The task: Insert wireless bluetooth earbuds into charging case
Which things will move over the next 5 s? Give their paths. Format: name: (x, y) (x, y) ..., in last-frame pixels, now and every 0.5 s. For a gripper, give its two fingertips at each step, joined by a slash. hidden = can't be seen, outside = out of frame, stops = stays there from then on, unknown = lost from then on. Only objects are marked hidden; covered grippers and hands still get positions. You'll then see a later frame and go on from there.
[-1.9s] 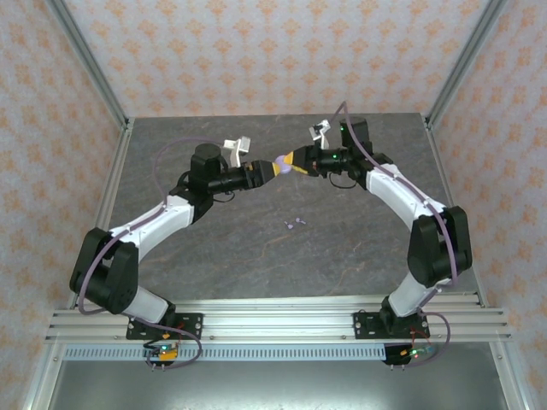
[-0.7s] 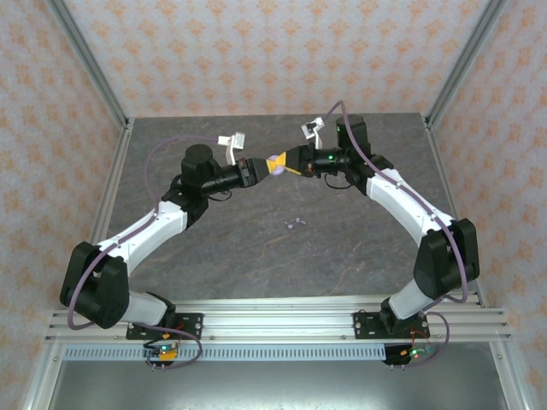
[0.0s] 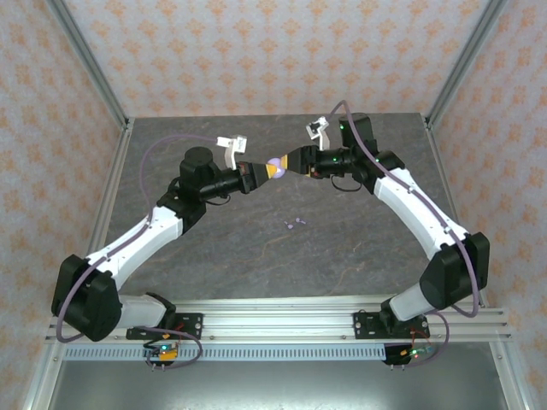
left gripper: (277, 170)/(274, 168) (280, 171)/(274, 166) (281, 170)/(276, 165) (282, 168)/(277, 163) (283, 170)/(278, 164) (284, 173)/(278, 166) (283, 173)/(277, 166) (282, 173)/(277, 166) (283, 176)/(276, 169) stops

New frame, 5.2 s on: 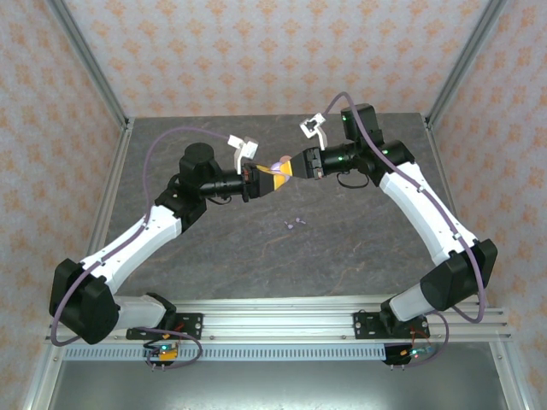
purple earbud charging case: (279, 173) (283, 178) (280, 179) (274, 189) (269, 196) stops
left gripper: (285, 179)/(277, 172) (289, 184)/(280, 176) (286, 185)/(278, 179) (280, 197)/(271, 189) (275, 204)/(266, 196) stops
right gripper: (279, 168)/(282, 170) (281, 168)/(284, 171) (289, 161)/(291, 165) (299, 184)/(300, 190) (300, 207)/(303, 214) (298, 214)/(302, 220) stops

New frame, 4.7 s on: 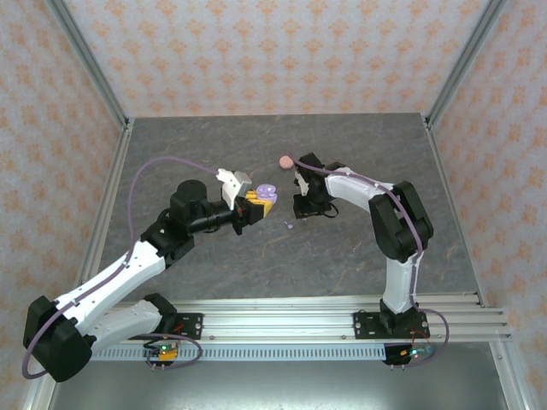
purple wireless earbud: (303, 217) hidden hidden (309, 219) (311, 219) (312, 219) (314, 220) (314, 220) (314, 220) (310, 215) (301, 204)
right gripper: (297, 214)/(303, 217) (296, 215)/(301, 218) (296, 217)/(301, 220) (303, 217)/(308, 218) (305, 217)/(310, 217) (307, 218)/(312, 217) (308, 218)/(313, 217) (309, 218)/(313, 217) (309, 218)/(314, 217) (306, 213)/(310, 213) (298, 201)/(302, 201)

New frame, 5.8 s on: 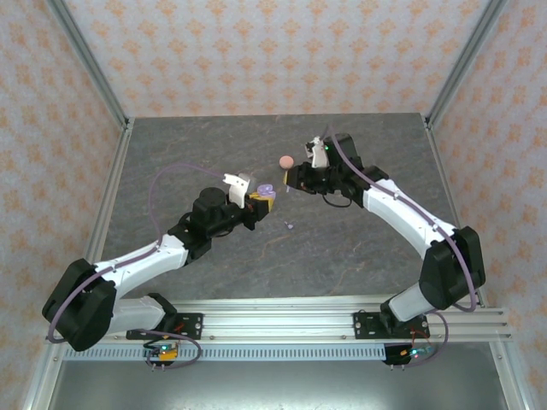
purple wireless earbud: (287, 187) (282, 186) (278, 185) (277, 185) (277, 185) (277, 186) (276, 187) hidden (268, 189) (267, 195) (268, 195)
right gripper: (285, 182)/(289, 184) (280, 181)/(284, 183) (276, 180)/(280, 183) (274, 180)/(279, 183) (273, 180)/(279, 183) (273, 181)/(278, 183) (273, 182)/(277, 184) (271, 182)/(277, 186) (287, 178)/(291, 184) (290, 205)/(293, 210) (289, 211)/(292, 216)

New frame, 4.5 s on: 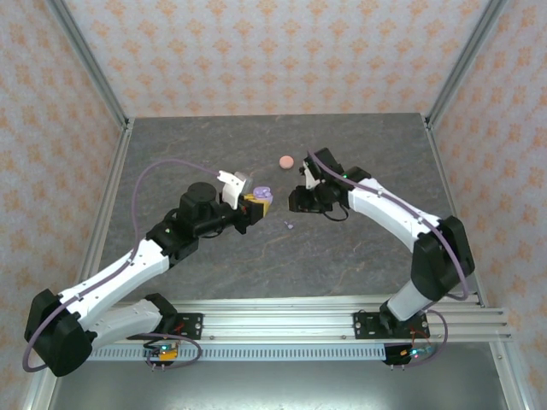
right gripper: (290, 205)/(293, 210) (289, 211)/(292, 216) (287, 216)/(291, 222) (286, 222)/(291, 227) (287, 218)/(292, 223) (283, 213)/(288, 218) (280, 215)/(285, 219) (280, 219)/(287, 220) (283, 222)/(290, 220) stops

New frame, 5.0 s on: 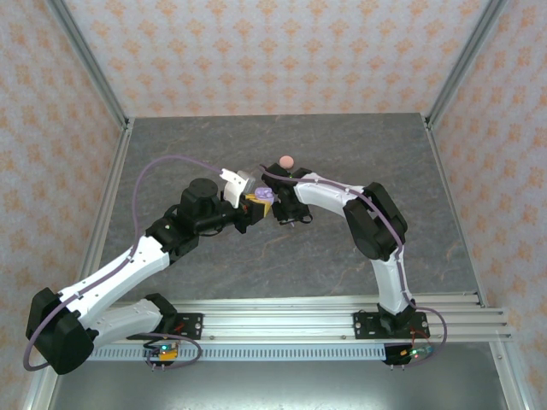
purple earbud charging case: (263, 197) (262, 198) (259, 200) (262, 201) (273, 202) (275, 202) (275, 200) (275, 199) (275, 198) (275, 198) (276, 205)
purple wireless earbud: (268, 195) (266, 196) (263, 197) (267, 198) (279, 200) (280, 200) hidden hidden hidden hidden (281, 205)
purple wireless earbud: (291, 222) (297, 221) (299, 213) (292, 191) (280, 191) (277, 194) hidden hidden hidden hidden (274, 204)
left gripper: (269, 202)/(260, 197) (267, 203)/(258, 198) (266, 205)/(256, 201) (268, 206)/(259, 202) (279, 208)/(269, 202) (280, 208)/(271, 202) (281, 206)/(271, 201) (281, 204)/(271, 200) (281, 203)/(271, 199) (281, 203)/(271, 199) (281, 211)/(271, 206)
right gripper: (287, 221)/(291, 220) (293, 220)/(297, 218) (295, 208)/(300, 210) (289, 186)/(294, 189) (276, 185)/(281, 188) (273, 189)/(278, 191) (272, 190)/(277, 193) (271, 191)/(276, 194) (270, 192)/(275, 195) (270, 191)/(275, 196) (276, 189)/(280, 194)

